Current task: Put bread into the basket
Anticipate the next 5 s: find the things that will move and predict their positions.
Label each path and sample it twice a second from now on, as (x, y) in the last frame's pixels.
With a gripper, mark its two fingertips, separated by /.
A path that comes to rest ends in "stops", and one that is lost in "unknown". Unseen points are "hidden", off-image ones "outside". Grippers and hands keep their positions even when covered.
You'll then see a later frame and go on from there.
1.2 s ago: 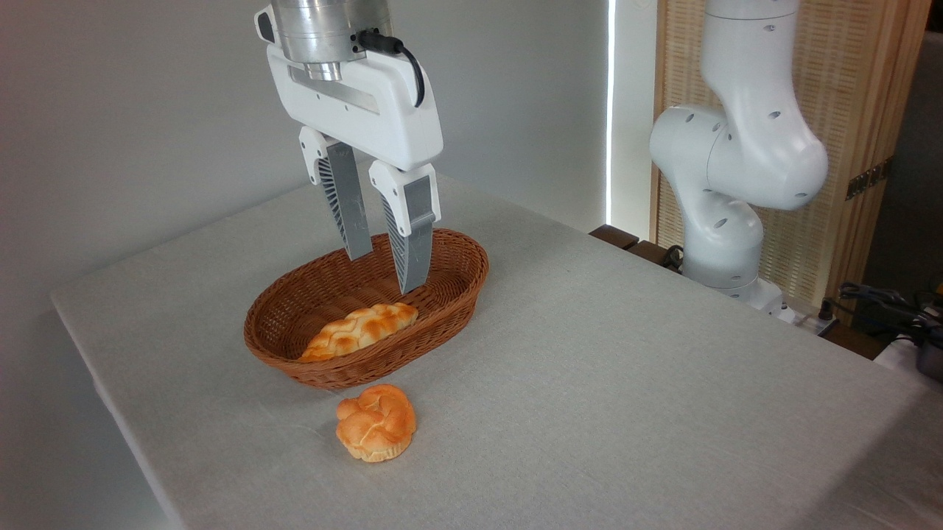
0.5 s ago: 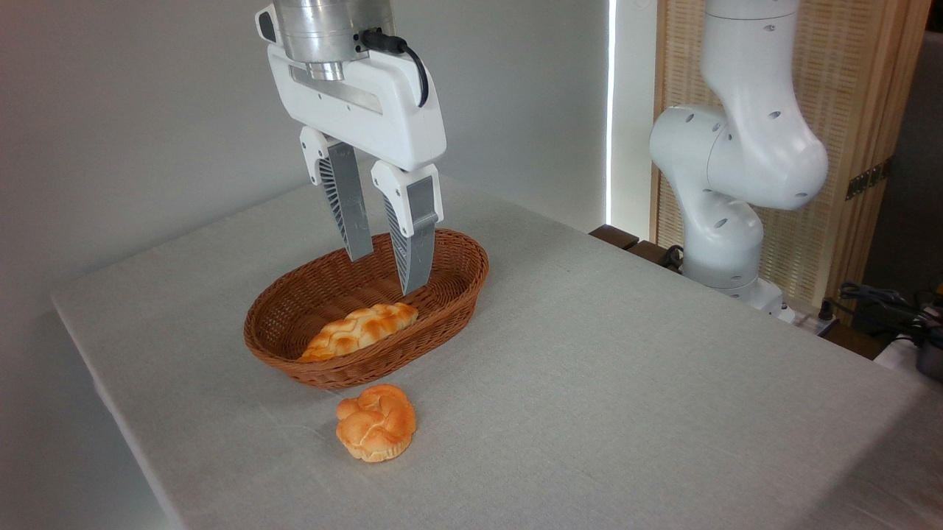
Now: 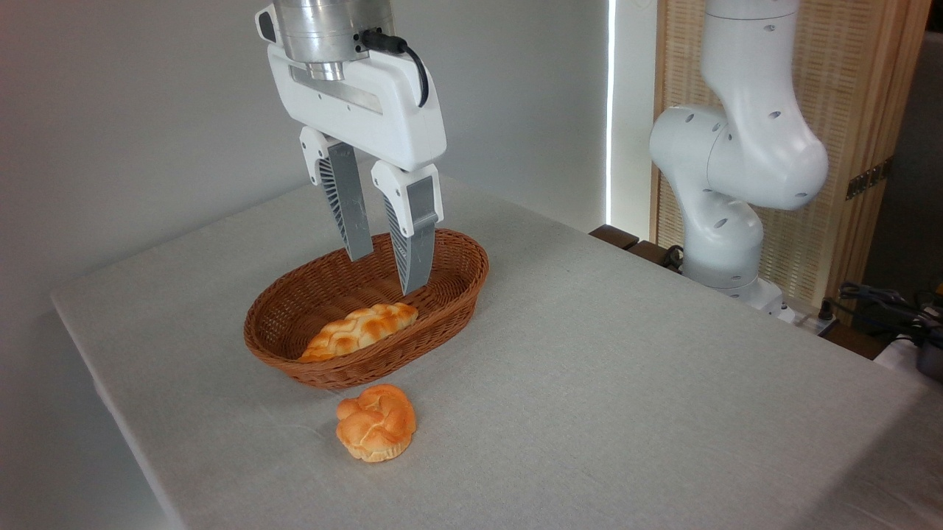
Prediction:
robot gripper: (361, 256)/(414, 290) (366, 267)/(419, 301) (371, 278)/(424, 312) (372, 274)/(424, 308) (363, 285)/(414, 320) (379, 302)/(438, 338) (389, 312)/(457, 343) (368, 348)/(448, 365) (339, 358)/(419, 372) (315, 368)/(392, 382) (316, 400)/(390, 415)

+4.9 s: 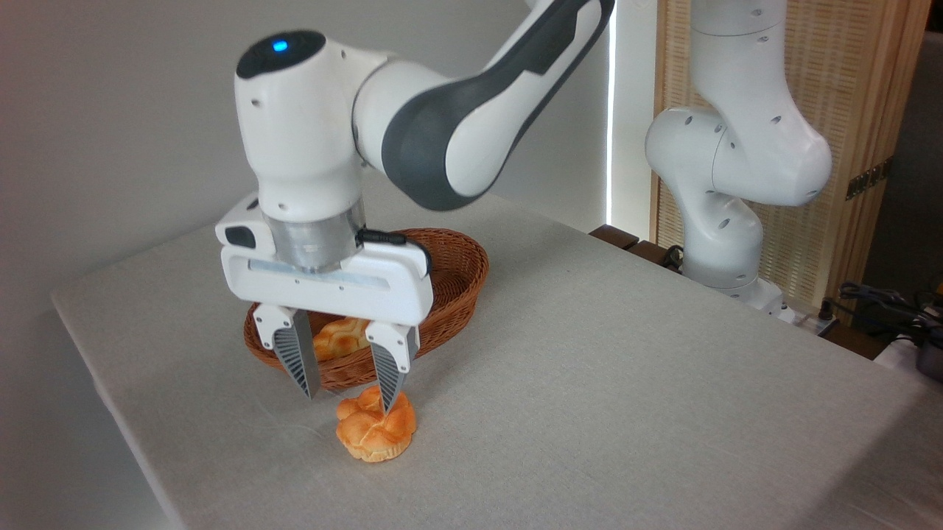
round orange bread roll: (376, 424) (380, 423) (383, 419) (386, 415) (363, 395) (374, 321) (420, 247) (443, 277) stops
robot gripper: (312, 397)/(387, 412) (330, 412)/(401, 427) (345, 409)/(404, 427) (360, 406)/(407, 427) (342, 385)/(384, 406) (359, 315)/(393, 329) (411, 243)/(435, 250) (408, 253)/(449, 259) (345, 264)/(398, 271) (290, 254)/(339, 280) (332, 250)/(377, 287)

